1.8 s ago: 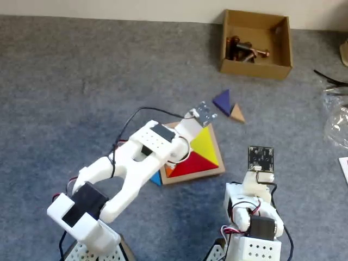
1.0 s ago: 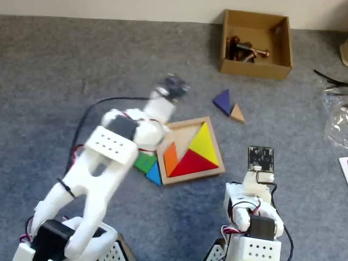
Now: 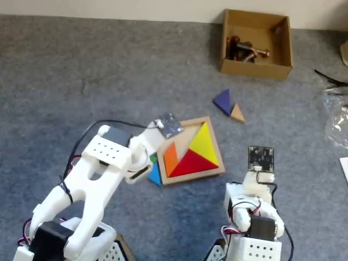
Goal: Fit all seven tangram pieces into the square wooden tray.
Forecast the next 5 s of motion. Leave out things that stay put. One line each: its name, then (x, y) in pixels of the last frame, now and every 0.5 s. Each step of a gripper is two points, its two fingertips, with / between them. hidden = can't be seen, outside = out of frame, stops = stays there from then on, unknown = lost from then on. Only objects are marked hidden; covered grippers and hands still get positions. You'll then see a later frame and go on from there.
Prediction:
left gripper: (134, 162)/(139, 168) (137, 159)/(141, 165) (125, 155)/(131, 159) (122, 147)/(128, 151) (126, 144)/(141, 153) (130, 138)/(150, 151) (134, 125)/(153, 140) (129, 109)/(146, 121) (120, 82)/(138, 91) (126, 77)/(145, 87) (149, 87)/(167, 101)

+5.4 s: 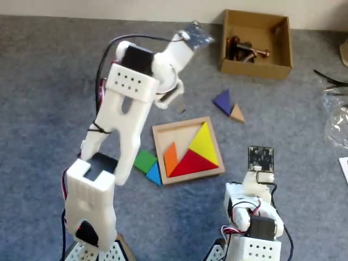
light blue triangle piece: (154, 175) (154, 175) (154, 175) (154, 175) (154, 175) (154, 175) (154, 175) (154, 175) (154, 175) (150, 176) (139, 179)
left gripper: (162, 98)/(180, 113) (140, 136)/(156, 149) (129, 156)/(143, 169) (129, 161)/(144, 173) (134, 164)/(148, 177) (140, 168)/(155, 181) (143, 170)/(159, 182) (142, 172)/(157, 184) (141, 173)/(157, 185) (140, 173)/(157, 184) (135, 172)/(152, 182)

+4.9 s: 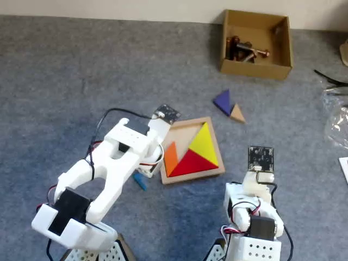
light blue triangle piece: (139, 179) (136, 179) (133, 180) (132, 180) (132, 180) (132, 180) (132, 180) (132, 180) (132, 180) hidden hidden
left gripper: (135, 172)/(152, 182) (133, 172)/(151, 182) (130, 172)/(148, 182) (125, 172)/(144, 180) (124, 172)/(143, 179) (123, 173)/(143, 180) (124, 176)/(143, 184) (125, 179)/(143, 189) (126, 182)/(143, 193) (124, 181)/(139, 193) (114, 169)/(124, 180)

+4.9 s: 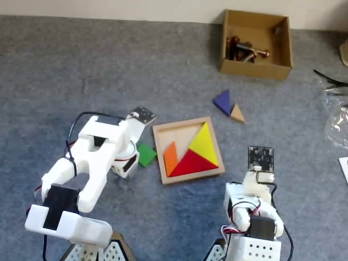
light blue triangle piece: hidden (125, 168) (121, 164) (121, 164) (121, 164) (121, 164) (121, 163) (121, 163) (119, 163) (116, 165) (112, 167)
left gripper: (115, 170)/(126, 181) (109, 165)/(116, 178) (104, 155)/(107, 167) (104, 141)/(112, 151) (111, 163)/(124, 168) (118, 169)/(133, 169) (120, 168)/(134, 163) (117, 167)/(131, 160) (114, 167)/(128, 161) (111, 167)/(124, 166) (107, 166)/(120, 172)

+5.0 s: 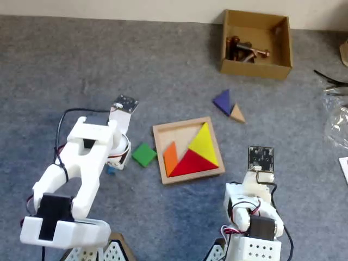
left gripper: (107, 166)/(120, 172) (107, 166)/(119, 172) (110, 170)/(130, 180) (110, 170)/(133, 181) (110, 169)/(133, 180) (110, 169)/(130, 178) (109, 169)/(124, 176) (108, 170)/(119, 174) (108, 169)/(118, 174) (107, 167)/(118, 171) (107, 164)/(117, 167)

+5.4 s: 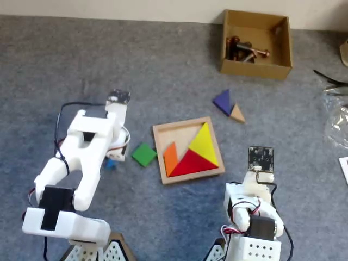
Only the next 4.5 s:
light blue triangle piece: (111, 162) (131, 154) hidden hidden hidden hidden hidden hidden hidden hidden
left gripper: (106, 162)/(116, 165) (128, 153)/(138, 158) (145, 150)/(155, 155) (162, 148)/(172, 153) (178, 155)/(188, 160) (178, 156)/(187, 161) (170, 153)/(181, 154) (170, 152)/(180, 153) (171, 152)/(181, 152) (172, 154)/(182, 153)

